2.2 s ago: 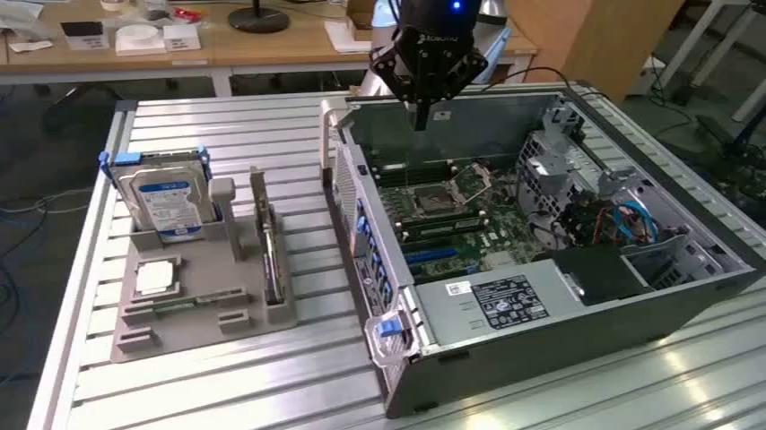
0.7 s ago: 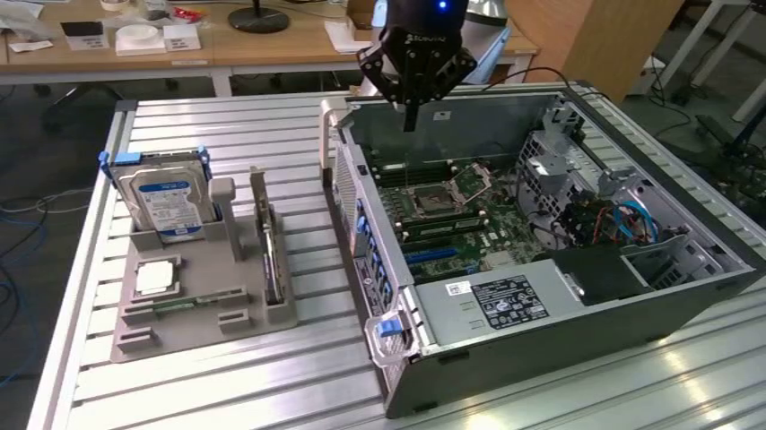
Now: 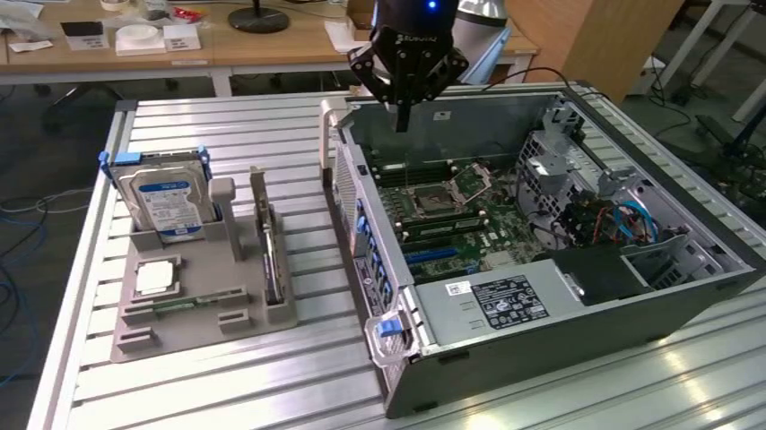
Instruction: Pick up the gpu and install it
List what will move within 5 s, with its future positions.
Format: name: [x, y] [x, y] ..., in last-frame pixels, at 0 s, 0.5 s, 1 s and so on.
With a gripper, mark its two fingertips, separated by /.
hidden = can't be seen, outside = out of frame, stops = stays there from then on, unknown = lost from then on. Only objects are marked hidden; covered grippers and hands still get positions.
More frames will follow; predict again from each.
gripper: [398, 128]/[398, 128] [392, 128]/[392, 128] [387, 129]/[387, 129] [383, 129]/[383, 129] [378, 129]/[378, 129] [372, 130]/[372, 130] [368, 130]/[368, 130] [365, 131]/[365, 131] [361, 131]/[361, 131] [358, 131]/[358, 131] [354, 131]/[354, 131]

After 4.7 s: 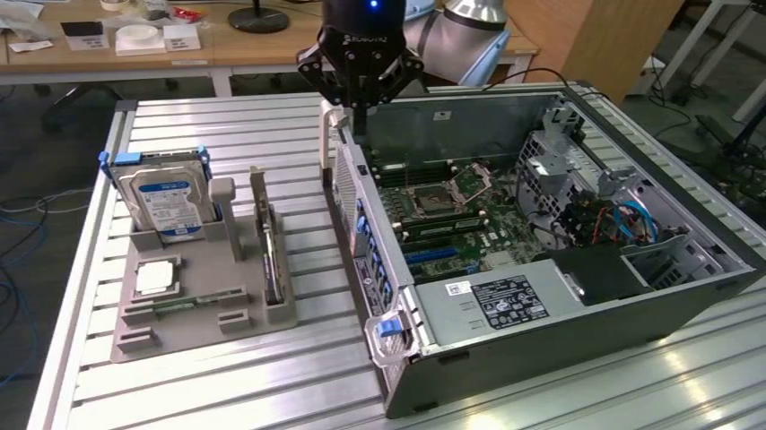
gripper: [356, 131]/[356, 131] [352, 132]/[352, 132] [349, 132]/[349, 132] [345, 132]/[345, 132] [341, 133]/[341, 133] [337, 133]/[337, 133] [334, 133]/[334, 133] [329, 134]/[329, 134] [325, 134]/[325, 134] [320, 135]/[320, 135] [316, 135]/[316, 135]

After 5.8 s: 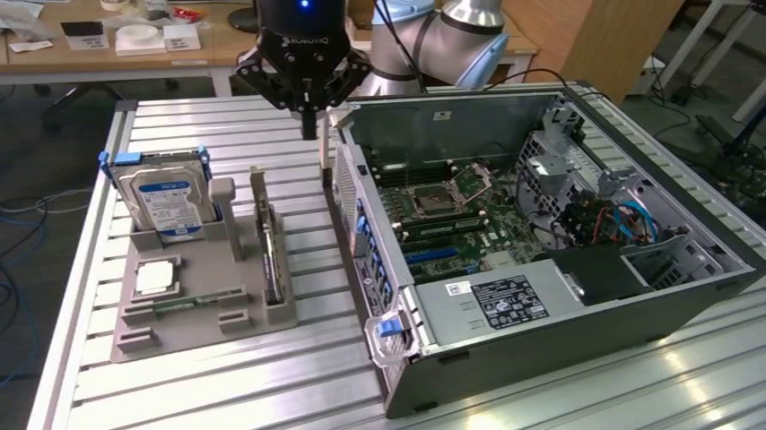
gripper: [308, 136]/[308, 136] [303, 136]/[303, 136] [298, 137]/[298, 137] [292, 137]/[292, 138] [286, 138]/[286, 138] [280, 139]/[280, 139] [272, 139]/[272, 139] [264, 140]/[264, 140] [257, 141]/[257, 141] [249, 142]/[249, 142] [242, 143]/[242, 143]

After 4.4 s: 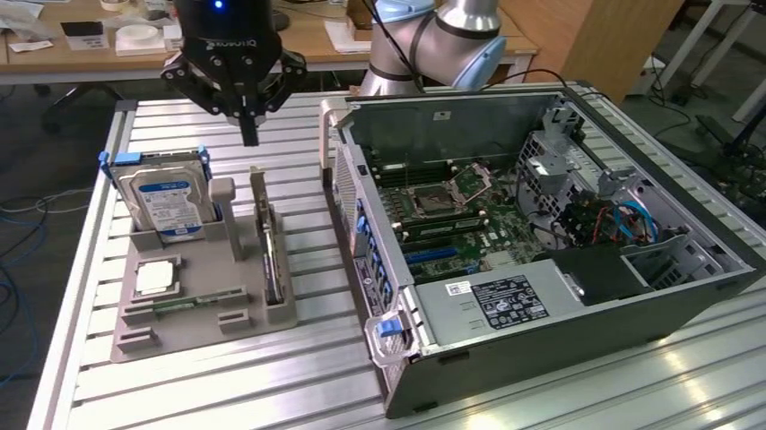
gripper: [250, 142]/[250, 142] [243, 143]/[243, 143] [242, 143]/[242, 143] [242, 143]/[242, 143] [242, 143]/[242, 143] [251, 142]/[232, 143] [260, 141]/[223, 143] [262, 141]/[220, 144] [262, 147]/[220, 151] [268, 158]/[217, 163] [271, 164]/[216, 169]

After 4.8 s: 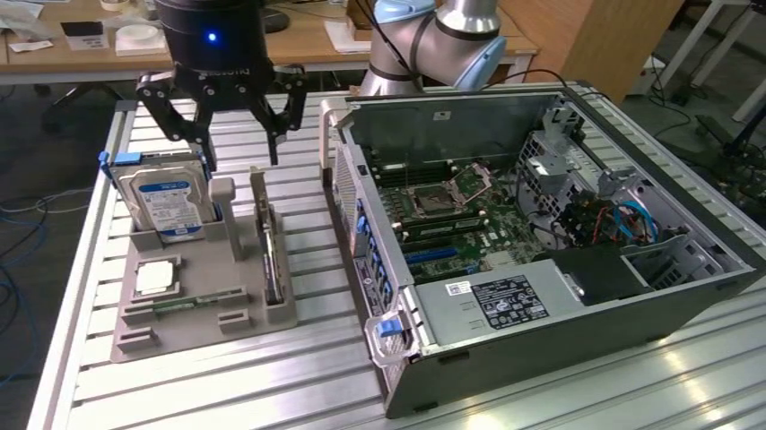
gripper: [271, 161]/[216, 167] [272, 167]/[217, 173] [273, 174]/[219, 179] [273, 179]/[220, 184] [274, 183]/[221, 189] [277, 188]/[225, 194] [279, 190]/[228, 195] [280, 194]/[229, 199] [281, 198]/[231, 203] [282, 202]/[232, 208] [283, 206]/[233, 212]

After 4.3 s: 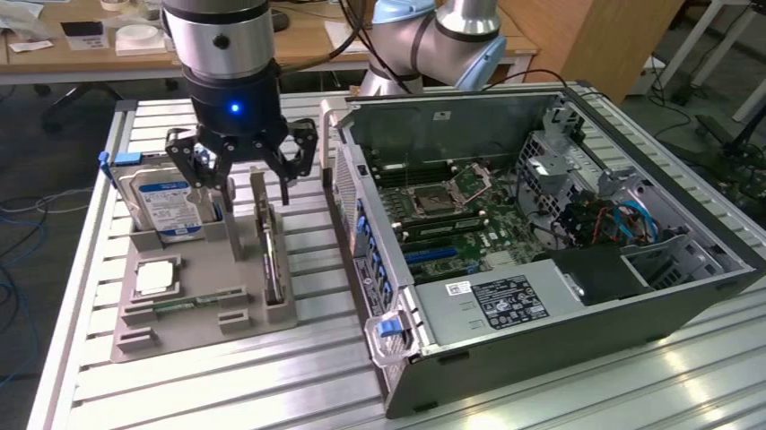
gripper: [282, 200]/[231, 206] [282, 204]/[232, 210] [283, 209]/[233, 215] [284, 214]/[235, 220] [285, 218]/[236, 224] [286, 221]/[238, 226] [288, 222]/[240, 227] [290, 222]/[243, 228] [291, 222]/[244, 227] [292, 223]/[245, 228] [292, 228]/[246, 233]

